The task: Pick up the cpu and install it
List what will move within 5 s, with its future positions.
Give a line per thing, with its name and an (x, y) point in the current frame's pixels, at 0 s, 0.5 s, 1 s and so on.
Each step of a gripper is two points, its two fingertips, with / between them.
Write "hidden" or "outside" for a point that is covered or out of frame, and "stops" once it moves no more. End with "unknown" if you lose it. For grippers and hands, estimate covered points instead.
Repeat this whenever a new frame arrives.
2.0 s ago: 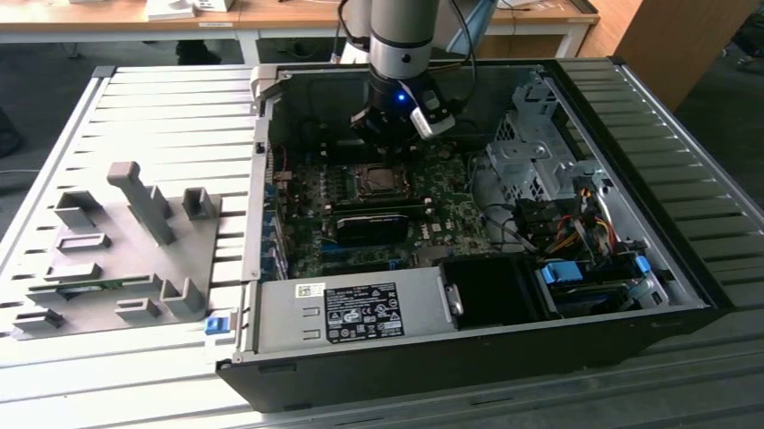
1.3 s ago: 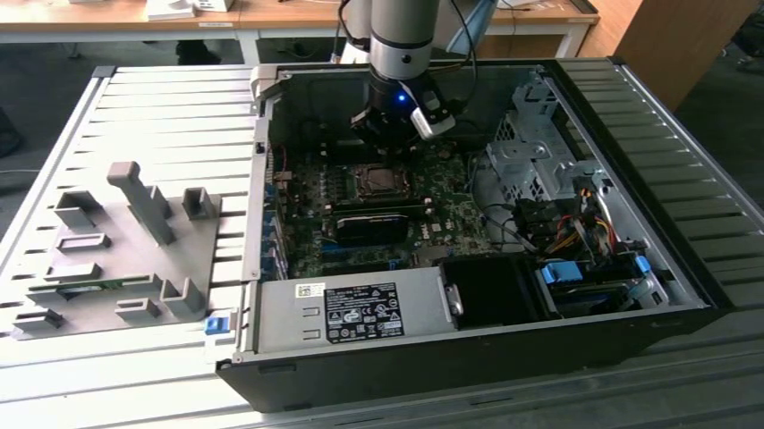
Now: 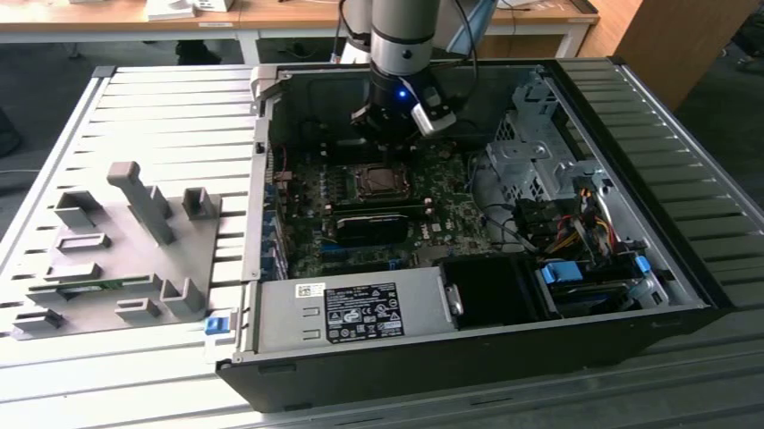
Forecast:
gripper: (392, 166)/(391, 166) (392, 164)/(391, 164) (392, 165)/(392, 165) (393, 166)/(392, 166) (393, 166)/(392, 166) (393, 167)/(393, 167) (393, 168)/(393, 168) (393, 169)/(393, 169) (393, 168)/(393, 168) (394, 160)/(394, 160) (394, 150)/(394, 150)

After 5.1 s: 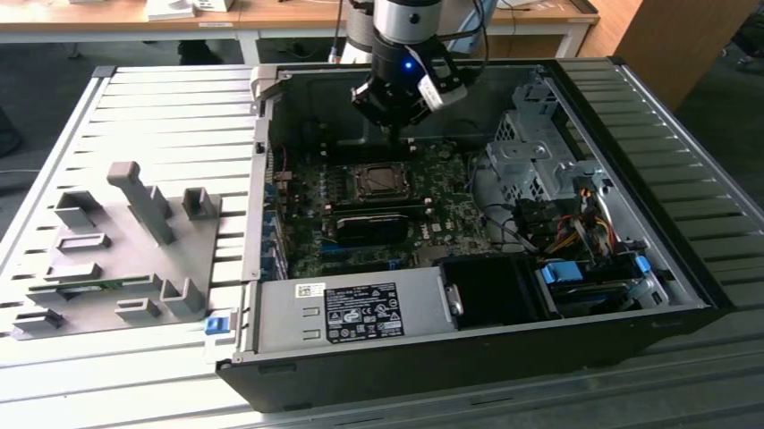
gripper: (395, 149)/(394, 149) (395, 149)/(395, 149) (396, 153)/(396, 153) (398, 159)/(397, 159) (399, 166)/(399, 166) (398, 166)/(398, 166) (399, 170)/(399, 170) (399, 173)/(399, 173) (400, 181)/(399, 181) (400, 185)/(400, 185) (394, 187)/(393, 187)

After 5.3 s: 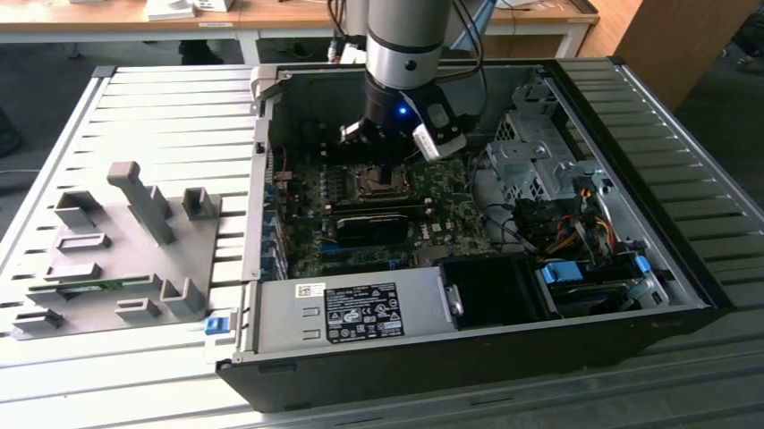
gripper: (388, 188)/(387, 188) (387, 190)/(386, 190) (386, 193)/(385, 193) (385, 192)/(385, 192) (383, 195)/(382, 195) (380, 196)/(379, 197) (378, 199)/(377, 199) (377, 203)/(377, 203) stops

